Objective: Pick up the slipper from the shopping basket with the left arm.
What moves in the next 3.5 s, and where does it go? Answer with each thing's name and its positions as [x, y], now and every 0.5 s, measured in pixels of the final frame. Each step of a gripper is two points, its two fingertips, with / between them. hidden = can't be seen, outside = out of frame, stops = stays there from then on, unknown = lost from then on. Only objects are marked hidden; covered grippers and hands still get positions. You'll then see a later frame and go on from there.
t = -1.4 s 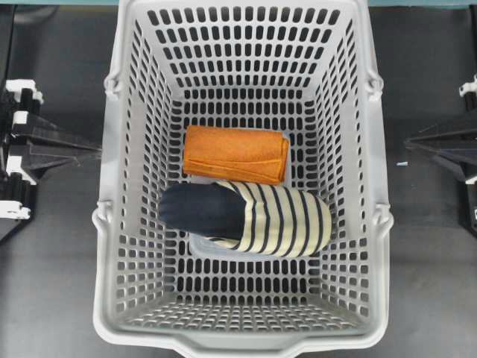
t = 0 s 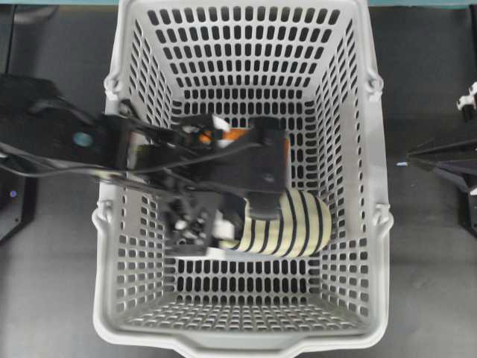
striped slipper: [246, 218] [246, 218] [245, 220] [246, 212] [248, 202] [249, 194] stops
left gripper: [218, 163]/[201, 239] [238, 171]/[231, 253] [241, 180]/[235, 249] [241, 174]/[236, 239] [240, 164]/[236, 230] [240, 156]/[236, 222] stops

